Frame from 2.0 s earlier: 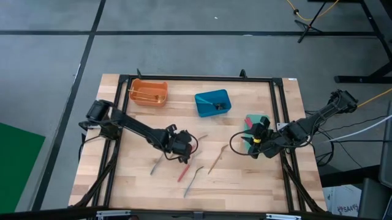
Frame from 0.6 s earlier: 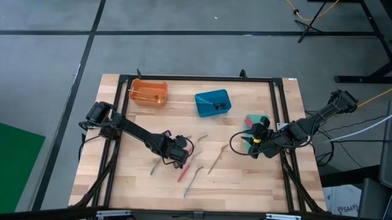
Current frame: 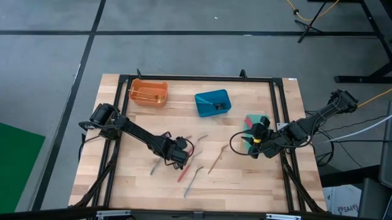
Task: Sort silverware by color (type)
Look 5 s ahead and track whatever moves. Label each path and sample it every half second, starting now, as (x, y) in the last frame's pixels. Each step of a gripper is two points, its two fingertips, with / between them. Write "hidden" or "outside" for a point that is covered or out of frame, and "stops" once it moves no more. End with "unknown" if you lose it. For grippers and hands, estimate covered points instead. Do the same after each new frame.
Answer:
gold fork: (180, 148) (182, 150) (182, 150) (185, 150) (193, 149) (201, 147) (205, 148) (208, 149) stops
robot's left gripper: (177, 149)/(178, 151) (178, 150)/(178, 150) (178, 149)/(178, 150) (180, 148)/(180, 148) (191, 148)/(191, 148) (199, 151)/(199, 151) (203, 149)/(203, 150) (208, 151)/(208, 151) stops
robot's right gripper: (242, 137)/(244, 132) (242, 137)/(244, 132) (235, 138)/(237, 133) (227, 144)/(228, 138) (218, 148)/(218, 142) (215, 145)/(214, 140) (215, 144)/(214, 138) (215, 150)/(213, 145) (213, 148)/(212, 143) (213, 146)/(211, 141) (213, 145)/(212, 142)

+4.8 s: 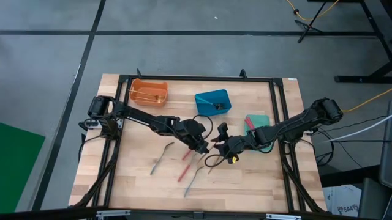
gold fork: (208, 150) (208, 151) (208, 152) (210, 154) (213, 156) (209, 147) (205, 138) (204, 130) (205, 122) (207, 118) (209, 116)
robot's left gripper: (209, 152)/(209, 152) (209, 152)/(209, 152) (209, 153)/(209, 154) (208, 154)/(209, 155) (202, 143)/(202, 144) (179, 129)/(180, 130) (170, 134)/(171, 135) (181, 138)/(183, 139) (190, 132)/(191, 133) (196, 125)/(197, 126) (197, 121)/(198, 122)
robot's right gripper: (213, 145)/(211, 140) (212, 144)/(212, 143) (213, 146)/(213, 145) (215, 151)/(215, 151) (216, 152)/(216, 152) (211, 147)/(211, 147) (207, 137)/(207, 137) (205, 129)/(205, 129) (207, 122)/(207, 122) (210, 118)/(210, 118) (211, 116)/(211, 116)

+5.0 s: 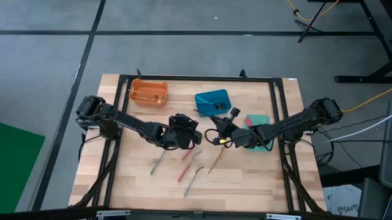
robot's left gripper: (197, 121)/(198, 122) (197, 121)/(201, 124) (206, 118)/(209, 121) (208, 116)/(211, 119) (207, 114)/(210, 117) (206, 113)/(210, 116) stops

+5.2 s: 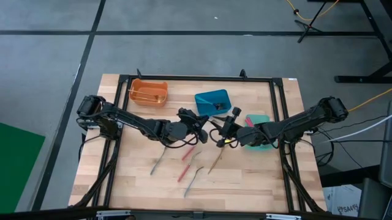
gold fork: (206, 118) (198, 114) (176, 98) (154, 89) (147, 86) (144, 86) (146, 89) (147, 92) (148, 95) stops
robot's left gripper: (208, 116)/(209, 116) (204, 111)/(204, 112) (182, 95)/(182, 95) (155, 83)/(155, 83) (147, 79)/(148, 80) (145, 77)/(146, 77) (152, 83)/(152, 83) (150, 87)/(150, 87) (148, 89)/(148, 89) (146, 91)/(147, 91) (145, 92)/(148, 91)
robot's right gripper: (211, 122)/(213, 117) (222, 128)/(223, 123) (223, 131)/(224, 126) stops

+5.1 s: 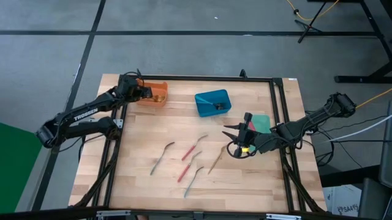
robot's left gripper: (145, 91)/(148, 90) (140, 89)/(143, 89) (139, 88)/(142, 88) (143, 92)/(146, 92) (154, 98)/(156, 99) (163, 106)/(165, 108) (169, 133)/(170, 135) (162, 157)/(164, 158) (163, 160)/(165, 162) (159, 159)/(162, 162) (158, 160)/(160, 163)
robot's right gripper: (223, 131)/(224, 126) (223, 131)/(224, 126) (223, 131)/(224, 126) (223, 131)/(224, 127) (222, 144)/(222, 139) stops

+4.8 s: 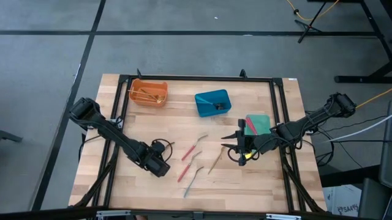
utensil with gray-blue handle: (161, 158) (161, 158) (161, 158) (163, 157) (169, 155) (175, 153) (184, 141) (196, 122) (208, 103) stops
robot's left gripper: (158, 160)/(161, 163) (157, 160)/(160, 162) (158, 159)/(160, 162) (159, 160)/(160, 161) (164, 159)/(164, 159) (168, 158)/(168, 158) (183, 156)/(183, 156) (202, 126)/(202, 126) (204, 99)/(204, 99) (199, 95)/(199, 95) (198, 96)/(198, 97)

